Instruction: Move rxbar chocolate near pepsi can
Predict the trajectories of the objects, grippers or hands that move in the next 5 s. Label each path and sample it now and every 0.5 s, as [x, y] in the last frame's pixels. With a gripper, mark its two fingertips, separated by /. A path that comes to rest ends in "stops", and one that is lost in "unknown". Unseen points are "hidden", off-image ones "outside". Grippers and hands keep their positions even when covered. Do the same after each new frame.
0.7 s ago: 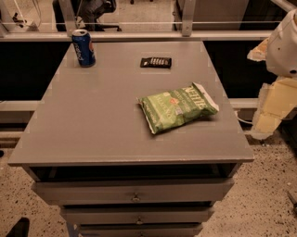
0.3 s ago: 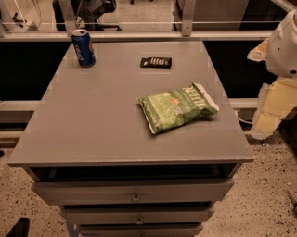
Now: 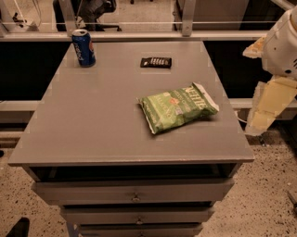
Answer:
black chocolate rxbar: [156, 62] [156, 62] [156, 62] [156, 62] [156, 62] [156, 62] [156, 62] [156, 62] [152, 62] [151, 58] [152, 52]
robot gripper: [252, 133]/[249, 120] [225, 109]/[225, 99] [194, 85]/[197, 77] [175, 71]/[177, 64] [163, 66]/[165, 59] [157, 67]/[158, 59] [155, 69]/[156, 60] [156, 68]/[156, 60] [154, 66]/[154, 59] [153, 60]/[154, 55] [155, 54]/[155, 49]

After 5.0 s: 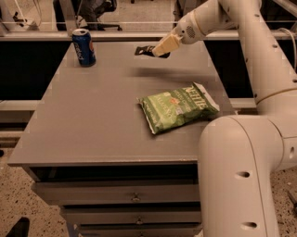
black chocolate rxbar: [152, 52] [140, 50] [128, 52] [116, 55] [103, 57] [100, 60] [97, 62] [98, 64] stops
blue pepsi can: [84, 49] [84, 49] [83, 48] [82, 48] [81, 48] [78, 48] [75, 48] [73, 48] stops
robot gripper: [155, 54]/[155, 49] [143, 53]/[144, 48] [130, 54]/[131, 49] [118, 57]/[119, 52] [105, 60]/[107, 55] [102, 62]/[103, 57] [99, 64]/[101, 59] [97, 65]/[100, 60] [97, 66]/[101, 59] [108, 62]/[111, 55] [135, 53]/[138, 46]

